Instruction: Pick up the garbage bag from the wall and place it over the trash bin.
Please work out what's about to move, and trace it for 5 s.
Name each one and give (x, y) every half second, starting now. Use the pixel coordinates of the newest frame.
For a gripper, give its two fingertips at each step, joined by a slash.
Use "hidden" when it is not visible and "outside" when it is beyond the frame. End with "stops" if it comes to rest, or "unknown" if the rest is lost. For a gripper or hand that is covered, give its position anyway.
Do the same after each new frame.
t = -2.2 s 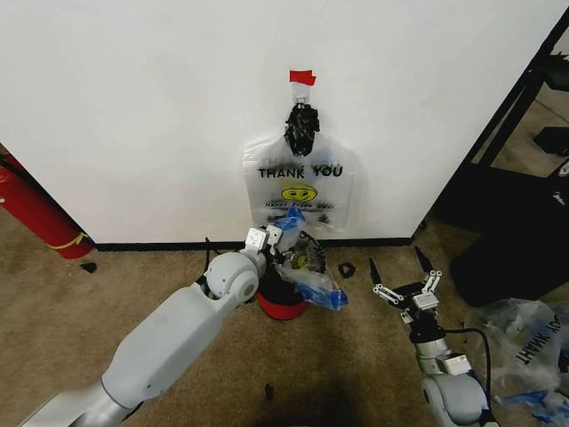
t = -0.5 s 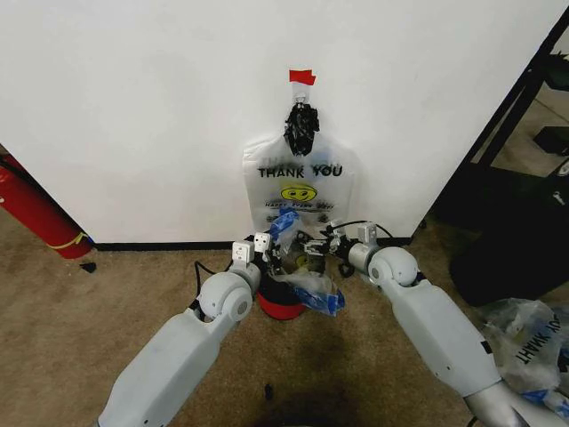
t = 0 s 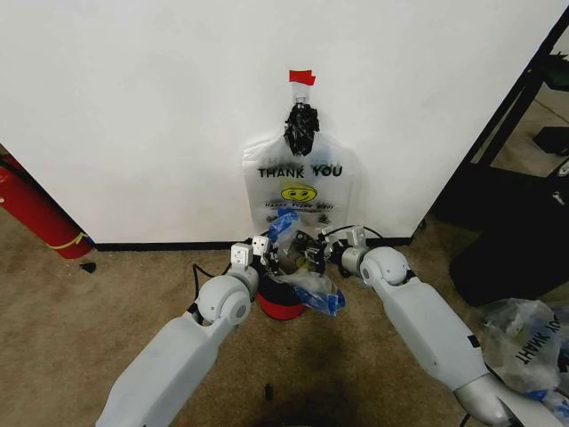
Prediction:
clear plastic bag with blue handles: (302, 262) (307, 272) (320, 296) (329, 313) (332, 314) (332, 312) (328, 316) (322, 322) (320, 326) (331, 316) (327, 308)
red trash bin with black rim: (288, 275) (292, 279) (308, 291) (323, 296) (330, 296) (331, 296) (327, 299) (322, 304) (320, 308) (328, 304) (325, 293)
robot's left gripper: (276, 249)/(277, 249) (279, 256)/(279, 256) (289, 271)/(289, 271) (282, 279)/(283, 279) (281, 281)/(293, 286) (271, 252)/(297, 277) (278, 251)/(303, 281) (287, 256)/(301, 271) (296, 263)/(296, 263) (287, 252)/(287, 252) (284, 242)/(284, 242)
robot's right gripper: (308, 245)/(298, 249) (312, 260)/(312, 260) (336, 278)/(336, 278) (365, 284)/(365, 284) (368, 279)/(368, 279) (366, 275)/(366, 275) (356, 278)/(356, 278) (348, 280)/(348, 280) (348, 285)/(347, 285) (359, 275)/(359, 275) (360, 271)/(360, 271)

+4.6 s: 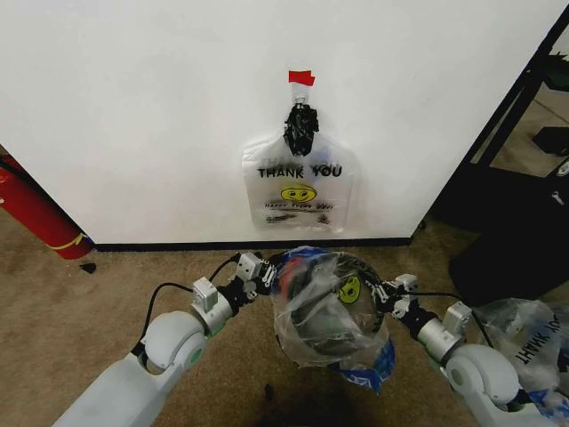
clear plastic bag with blue handles: (333, 314) (325, 306) (334, 290) (345, 280) (341, 279) (338, 278) (339, 278) (337, 280) (335, 282) stops
red trash bin with black rim: (330, 302) (324, 291) (334, 276) (345, 269) (341, 268) (338, 268) stops
robot's left gripper: (287, 253)/(287, 253) (282, 239)/(282, 239) (234, 237)/(251, 235) (258, 325)/(294, 322) (292, 323)/(323, 318) (303, 317)/(318, 315) (311, 318)/(311, 318) (303, 317)/(312, 316) (300, 324)/(328, 321) (299, 324)/(333, 320) (306, 323)/(324, 322)
robot's right gripper: (361, 274)/(361, 274) (360, 271)/(359, 271) (368, 271)/(368, 271) (381, 269)/(381, 269) (374, 269)/(374, 269) (372, 268)/(372, 268) (376, 267)/(375, 267) (372, 269)/(372, 268) (375, 270)/(375, 270) (369, 270)/(369, 270) (370, 267)/(370, 267)

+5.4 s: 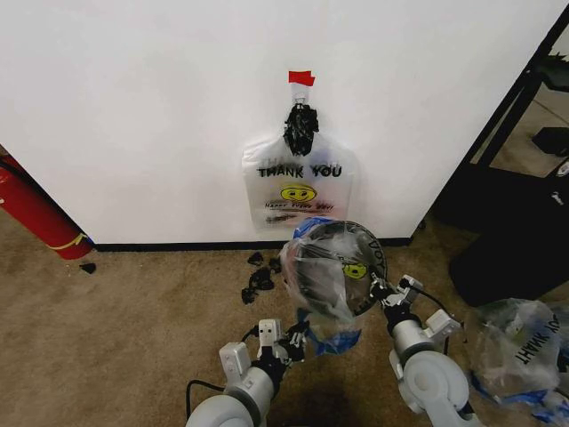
clear plastic bag with blue handles: (333, 282) (331, 287) (321, 282) (332, 274) (326, 274) (302, 280) (294, 282) (286, 285) (280, 294) (276, 300) (278, 301)
red trash bin with black rim: (337, 270) (333, 277) (323, 280) (333, 272) (331, 274) (308, 280) (300, 282) (291, 286) (284, 295) (279, 300) (280, 299)
robot's left gripper: (303, 324)/(306, 324) (291, 321)/(291, 321) (276, 311)/(276, 311) (267, 303)/(285, 309) (275, 276)/(308, 283) (303, 272)/(313, 274) (306, 281)/(306, 281) (294, 274)/(294, 274) (282, 267)/(282, 267) (273, 262)/(274, 262) (289, 273)/(289, 273)
robot's right gripper: (372, 267)/(372, 267) (371, 278)/(371, 278) (361, 281)/(361, 281) (368, 278)/(368, 278) (365, 274)/(365, 274) (343, 273)/(343, 273) (338, 273)/(338, 273) (328, 276)/(328, 276) (322, 283)/(322, 283) (315, 289)/(315, 289) (319, 282)/(319, 282)

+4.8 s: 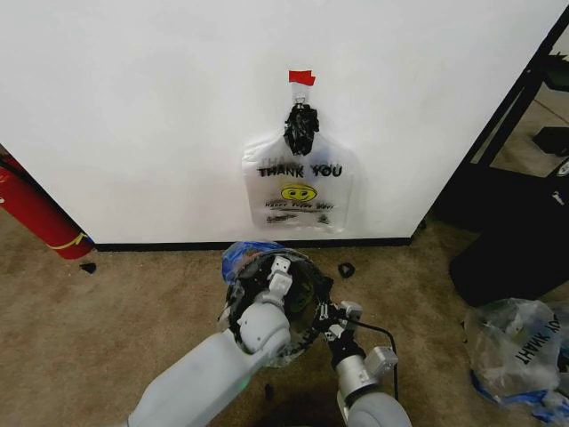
clear plastic bag with blue handles: (275, 302) (278, 300) (282, 298) (281, 299) (275, 299) (269, 298) (267, 301) (260, 305) (253, 310) (275, 301) (296, 293)
red trash bin with black rim: (278, 301) (281, 296) (285, 290) (284, 290) (278, 292) (272, 292) (269, 293) (262, 297) (255, 302) (276, 296) (297, 290)
robot's left gripper: (275, 262)/(275, 262) (293, 278)/(293, 278) (276, 283)/(277, 283) (273, 267)/(273, 267) (288, 276)/(288, 276) (273, 266)/(273, 266) (280, 264)/(280, 264) (274, 250)/(274, 250) (265, 250)/(265, 250) (284, 265)/(284, 265) (278, 270)/(287, 276)
robot's right gripper: (315, 288)/(315, 288) (317, 281)/(317, 281) (324, 275)/(324, 275) (320, 279)/(320, 280) (317, 279)/(317, 279) (312, 280)/(312, 280) (309, 281)/(309, 281) (307, 288)/(307, 288) (296, 289)/(296, 289) (311, 280)/(311, 280) (334, 280)/(334, 280)

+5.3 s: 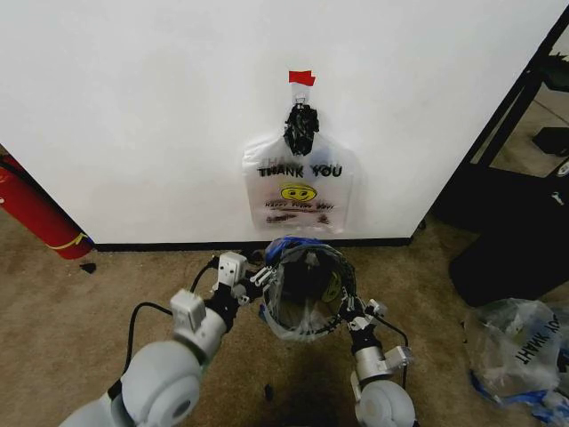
clear plastic bag with blue handles: (309, 288) (311, 291) (309, 293) (311, 290) (316, 283) (321, 276) (323, 275) (324, 275) (321, 271) (324, 266) (324, 275)
red trash bin with black rim: (309, 286) (313, 285) (310, 284) (311, 282) (317, 278) (323, 273) (324, 272) (324, 272) (317, 269) (322, 263) (323, 273)
robot's left gripper: (257, 246)/(280, 253) (259, 253)/(282, 255) (264, 256)/(268, 256) (259, 247)/(259, 247) (248, 232)/(255, 233) (213, 267)/(239, 274) (244, 282)/(277, 291) (234, 278)/(265, 286) (240, 272)/(269, 281) (234, 270)/(265, 286) (196, 273)/(232, 280)
robot's right gripper: (343, 278)/(343, 278) (348, 278)/(348, 278) (346, 276)/(346, 276) (335, 279)/(335, 279) (338, 280)/(338, 280) (354, 278)/(354, 277) (358, 277)/(358, 277) (358, 282)/(357, 282) (351, 280)/(351, 280) (354, 277)/(354, 277) (357, 280)/(357, 280)

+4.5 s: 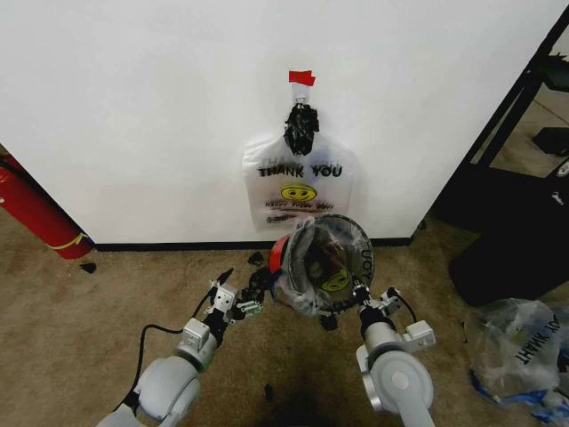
clear plastic bag with blue handles: (324, 266) (324, 275) (324, 284) (314, 280) (309, 275) stops
red trash bin with black rim: (322, 263) (323, 273) (324, 283) (314, 280) (308, 278) stops
robot's left gripper: (234, 270)/(265, 286) (196, 273)/(232, 280) (196, 292)/(232, 298) (198, 300)/(234, 305) (198, 297)/(235, 303) (197, 272)/(237, 273) (216, 235)/(258, 239) (204, 240)/(246, 242) (189, 242)/(232, 242) stops
robot's right gripper: (354, 277)/(354, 277) (357, 280)/(357, 280) (354, 291)/(354, 291) (344, 283)/(343, 282) (348, 286)/(335, 275) (376, 268)/(348, 254) (448, 250)/(396, 256) (445, 272)/(396, 273) (437, 273)/(389, 275) (434, 258)/(384, 262) (436, 248)/(386, 253)

